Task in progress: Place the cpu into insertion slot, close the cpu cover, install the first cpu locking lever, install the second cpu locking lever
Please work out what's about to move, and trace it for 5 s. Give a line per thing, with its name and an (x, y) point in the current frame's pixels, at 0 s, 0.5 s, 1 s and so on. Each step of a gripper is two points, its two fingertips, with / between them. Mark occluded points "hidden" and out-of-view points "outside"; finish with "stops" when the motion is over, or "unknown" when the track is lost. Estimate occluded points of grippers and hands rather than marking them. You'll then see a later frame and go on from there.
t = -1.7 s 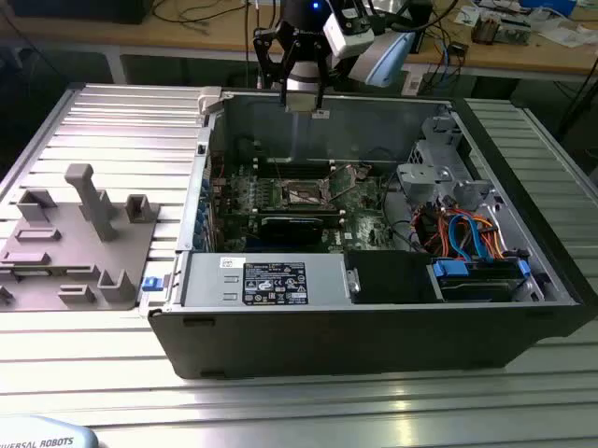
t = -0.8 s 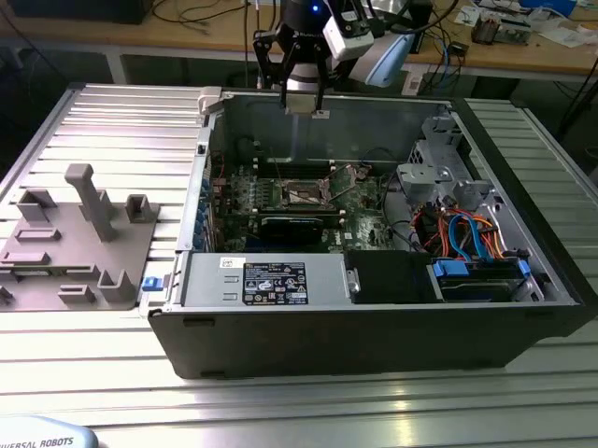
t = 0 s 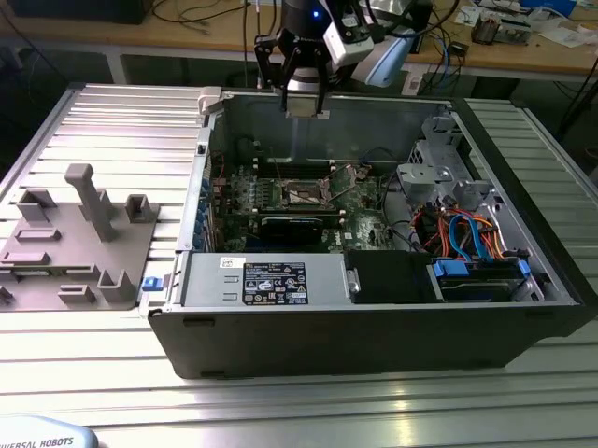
square silver CPU: (302, 107) (302, 109) (303, 111) (304, 113) (304, 114) (304, 115) (305, 116) (305, 118) (306, 120) stops
black two-finger gripper: (284, 110)/(320, 113) (285, 112)/(320, 115) (285, 114)/(320, 117) (286, 116)/(320, 119) (287, 117)/(321, 120) (287, 118)/(321, 121) (287, 119)/(322, 122) (288, 121)/(322, 124) (289, 124)/(323, 126) stops

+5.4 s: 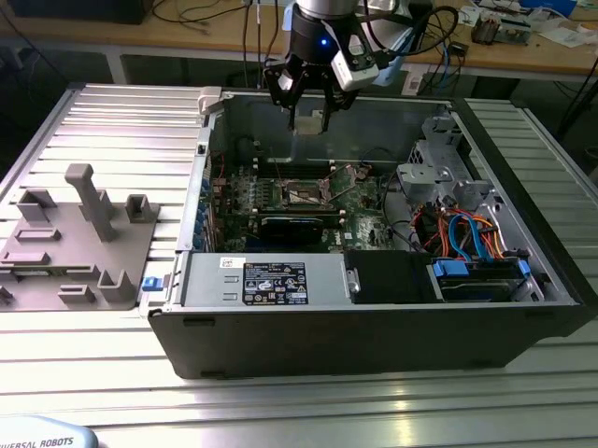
square silver CPU: (308, 125) (310, 127) (312, 129) (312, 132) (314, 134) (315, 137) stops
black two-finger gripper: (292, 129)/(325, 131) (293, 130)/(326, 132) (295, 132)/(328, 134) (296, 134)/(329, 137) (297, 136)/(330, 139) (299, 139)/(332, 141) stops

